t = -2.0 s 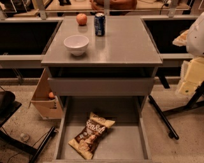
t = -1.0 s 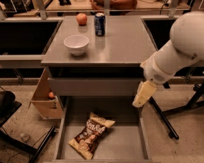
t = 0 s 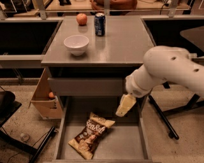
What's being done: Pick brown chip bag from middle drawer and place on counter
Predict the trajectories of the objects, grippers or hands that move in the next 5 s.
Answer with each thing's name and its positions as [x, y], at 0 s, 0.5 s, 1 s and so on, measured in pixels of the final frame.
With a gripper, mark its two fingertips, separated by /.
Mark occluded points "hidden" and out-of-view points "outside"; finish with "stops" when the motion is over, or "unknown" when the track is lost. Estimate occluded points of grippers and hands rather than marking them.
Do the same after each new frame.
brown chip bag: [91, 135] [91, 135] [91, 135] [91, 135] [91, 135] [91, 135] [91, 135] [91, 136] [90, 137] [91, 136] [96, 134]
robot gripper with yellow fingers: [119, 115]/[126, 79] [109, 131]/[115, 99] [105, 135]/[110, 106] [105, 136]/[110, 107] [102, 137]/[107, 110] [98, 141]/[102, 114] [96, 141]/[99, 117] [97, 138]/[99, 122] [97, 136]/[99, 129] [98, 134]/[100, 128] [103, 132]/[105, 127]

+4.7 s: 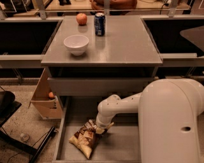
brown chip bag: [91, 136] [99, 134] [106, 125] [112, 113] [119, 102] [121, 101] [125, 97] [138, 83] [150, 65] [156, 46] [155, 27]
robot gripper with yellow fingers: [98, 134]/[100, 128] [106, 132]/[107, 126] [113, 123]/[114, 117] [119, 111]/[120, 105] [125, 99]/[126, 92] [128, 98]/[129, 91] [132, 95]/[133, 88] [146, 80]/[146, 72] [156, 61]/[156, 54] [161, 43]/[161, 35] [160, 25]/[161, 18]

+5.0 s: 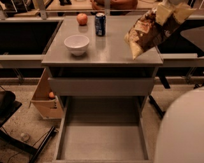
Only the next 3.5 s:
brown chip bag: [155, 27] [148, 14] [140, 17] [136, 22] [138, 25] [147, 42] [150, 47] [149, 47]
robot gripper with yellow fingers: [160, 25]/[161, 18] [154, 11]/[154, 5] [146, 14]/[147, 8] [142, 18]/[143, 10] [140, 19]/[141, 7] [134, 22]/[137, 2] [131, 23]/[135, 0] [137, 11]/[141, 0]

